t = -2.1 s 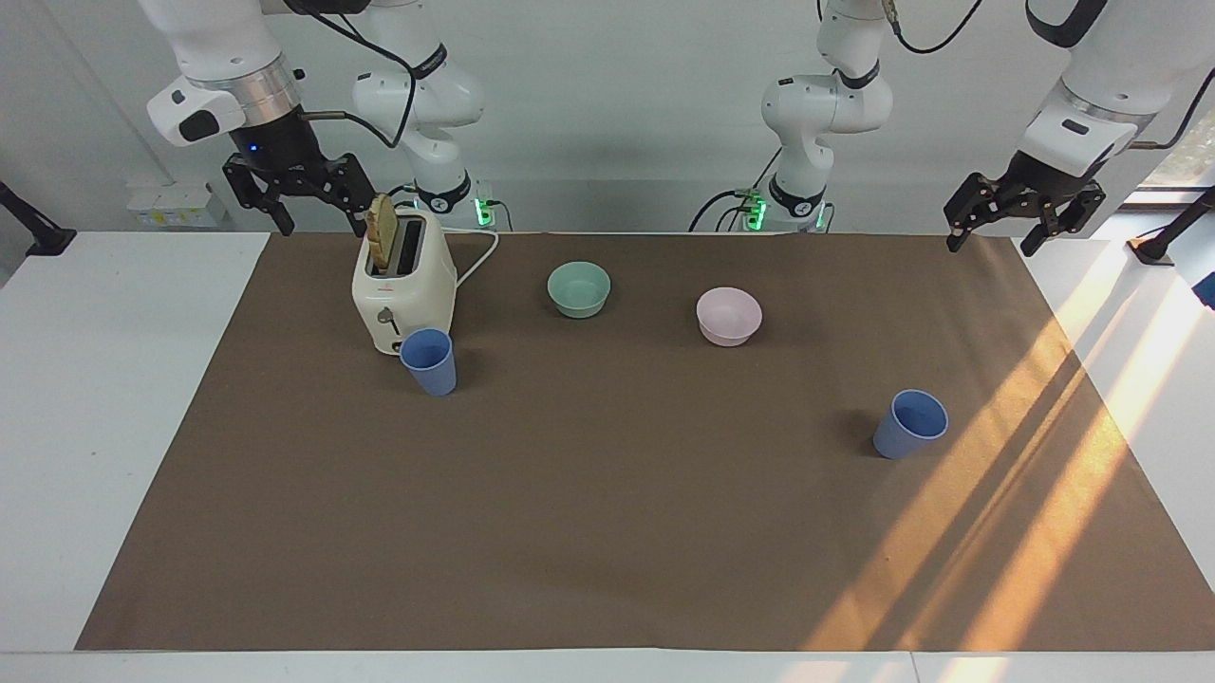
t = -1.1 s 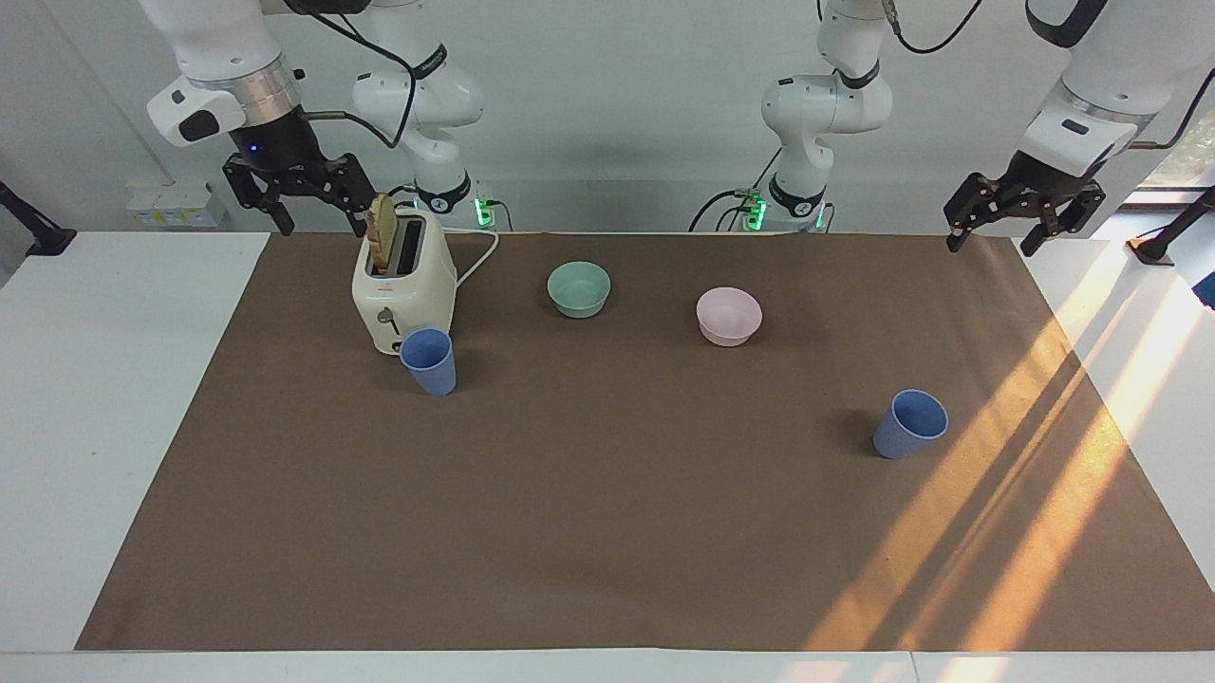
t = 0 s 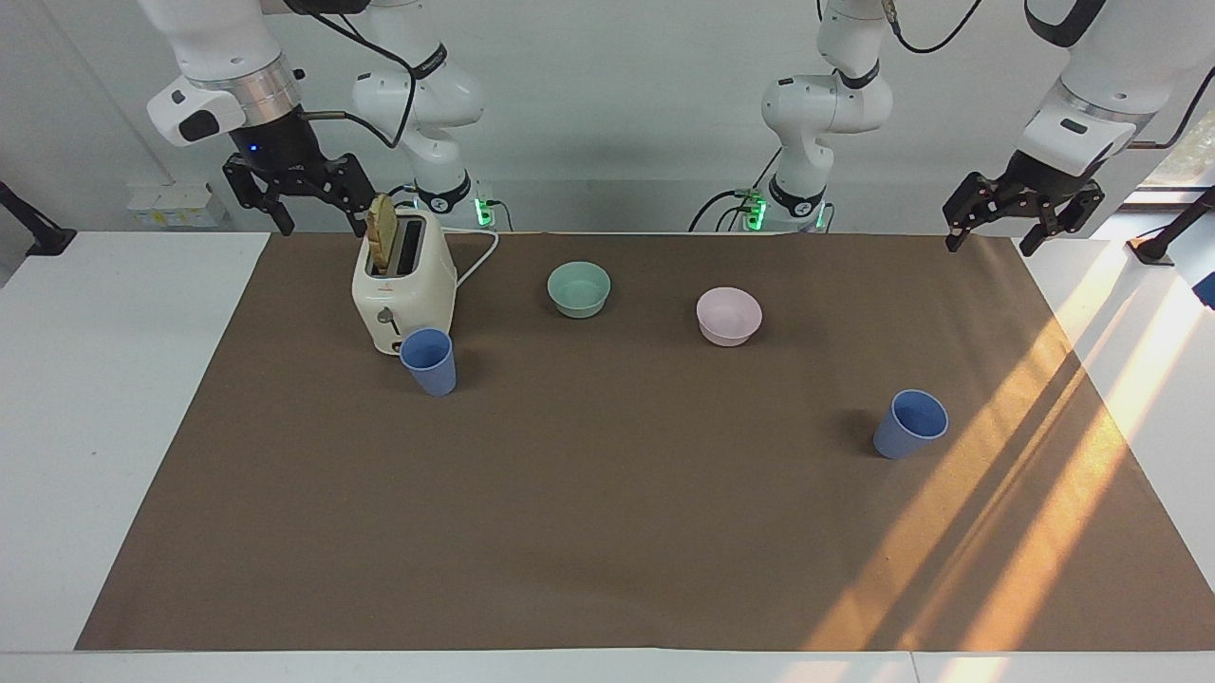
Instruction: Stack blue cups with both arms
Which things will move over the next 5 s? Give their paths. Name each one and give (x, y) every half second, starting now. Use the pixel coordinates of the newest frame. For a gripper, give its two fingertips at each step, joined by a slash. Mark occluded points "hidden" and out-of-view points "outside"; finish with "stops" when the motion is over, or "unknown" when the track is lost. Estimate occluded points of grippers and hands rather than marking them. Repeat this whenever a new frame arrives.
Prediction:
robot's left gripper: (957, 247)/(1026, 249) (957, 246)/(1026, 249) (957, 246)/(1026, 249) (957, 246)/(1026, 249) (956, 246)/(1025, 250) (956, 247)/(1026, 250) (957, 248)/(1027, 251) (962, 253)/(1032, 256) (975, 301)/(1044, 304) (953, 368)/(1019, 374) (937, 412)/(998, 421)

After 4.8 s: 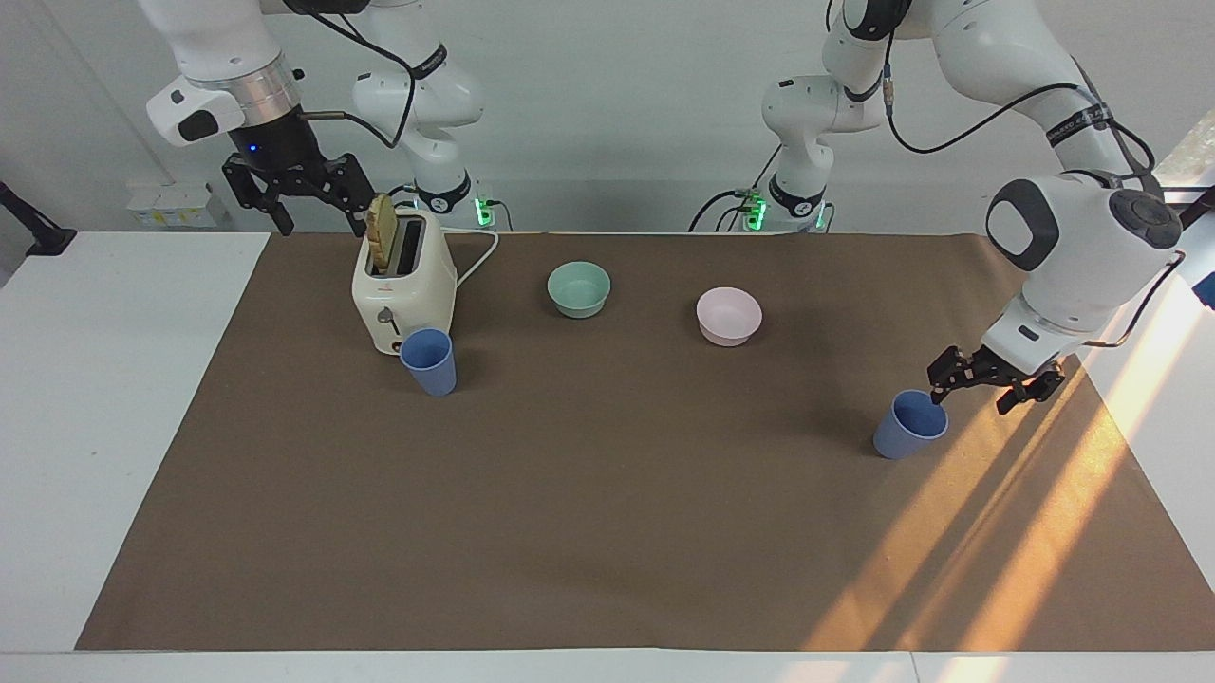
blue cup: (911, 423) (911, 423) (909, 418) (901, 415) (781, 398) (664, 376) stops
robot's left gripper: (941, 399)/(1003, 407) (919, 422)/(974, 430) (930, 424)/(935, 425) (900, 414)/(903, 415) (755, 395)/(757, 395) (678, 382)/(680, 383) (669, 378)/(678, 380) (660, 358)/(711, 369) (806, 330)/(866, 338) (952, 300)/(1022, 308) (966, 297)/(1036, 305)
robot's right gripper: (291, 231)/(359, 232) (291, 231)/(359, 232) (291, 231)/(359, 232) (291, 231)/(359, 232) (290, 231)/(358, 232) (290, 231)/(358, 232) (288, 231)/(356, 233) (294, 246)/(360, 249) (337, 323)/(396, 326) (365, 359)/(419, 362) (367, 356)/(421, 356)

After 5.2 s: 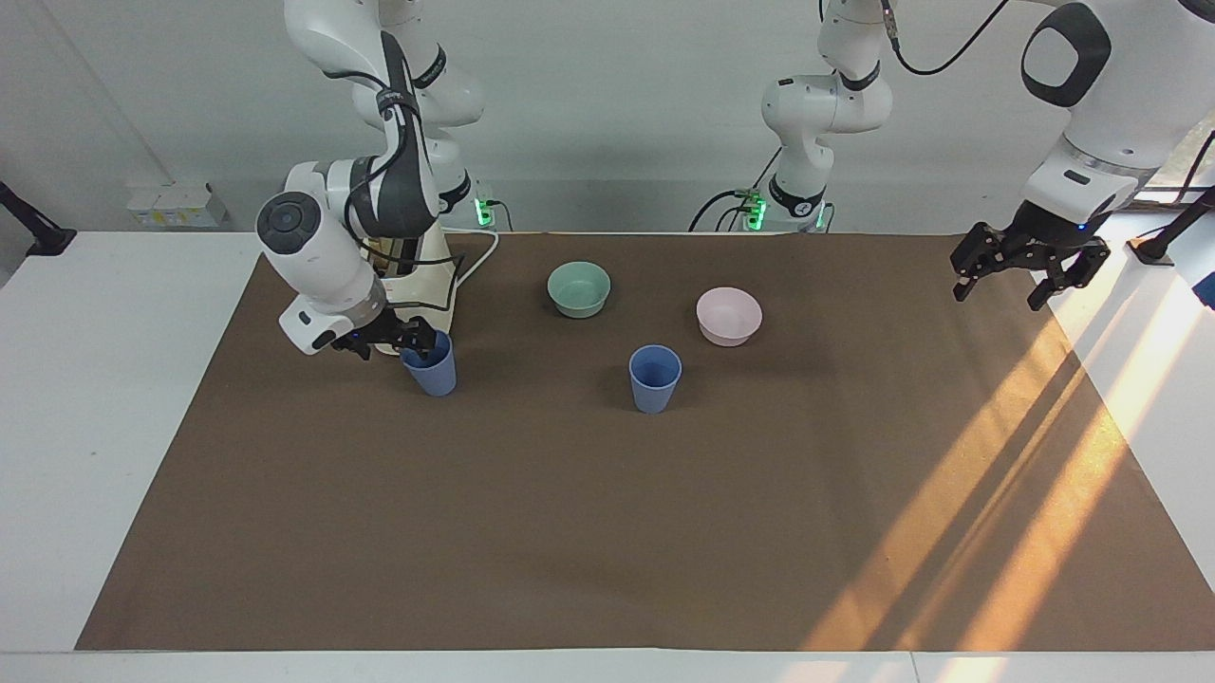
blue cup: (429, 360) (429, 360) (429, 361) (432, 355) (459, 337) (577, 317) (652, 325) (662, 344) (659, 353) (655, 370) (655, 370)
robot's right gripper: (369, 355)/(423, 355) (379, 354)/(424, 350) (404, 358)/(408, 357) (403, 337)/(405, 337) (503, 315)/(505, 314) (610, 295)/(612, 294) (626, 337)/(628, 337) (633, 334)/(636, 334) (621, 339)/(642, 336) (549, 333)/(611, 328) (393, 282)/(462, 278)

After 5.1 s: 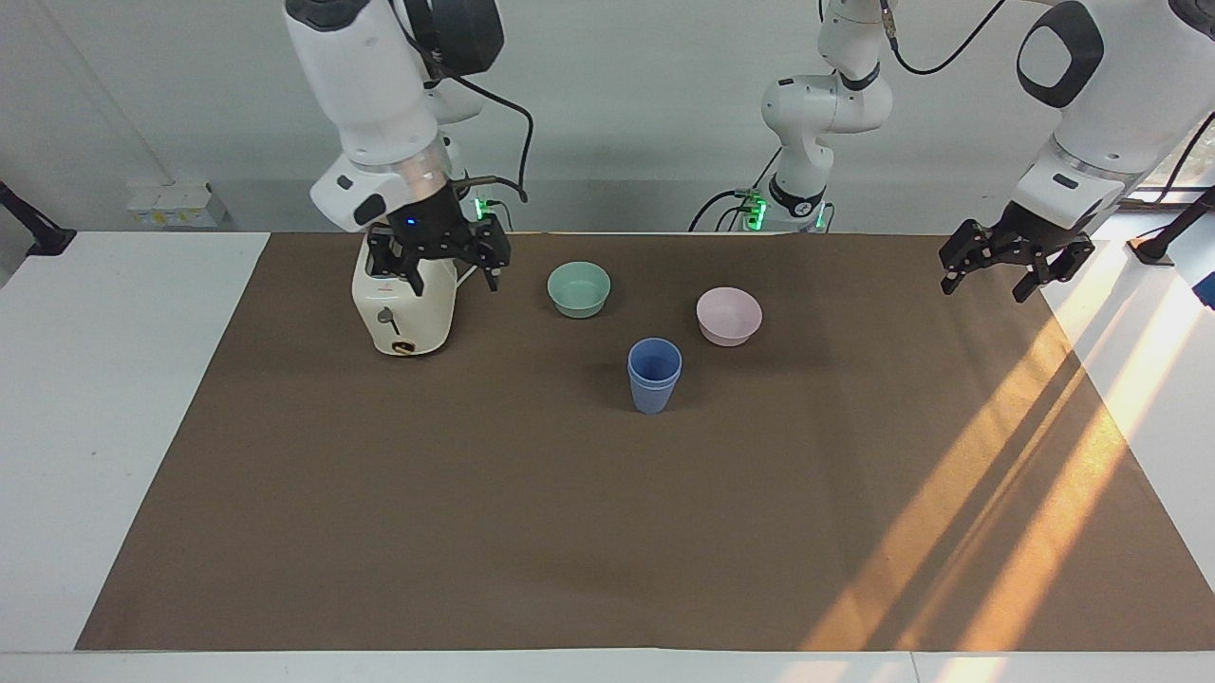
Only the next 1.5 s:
robot's right gripper: (361, 277)/(432, 272) (270, 259)/(344, 257) stops

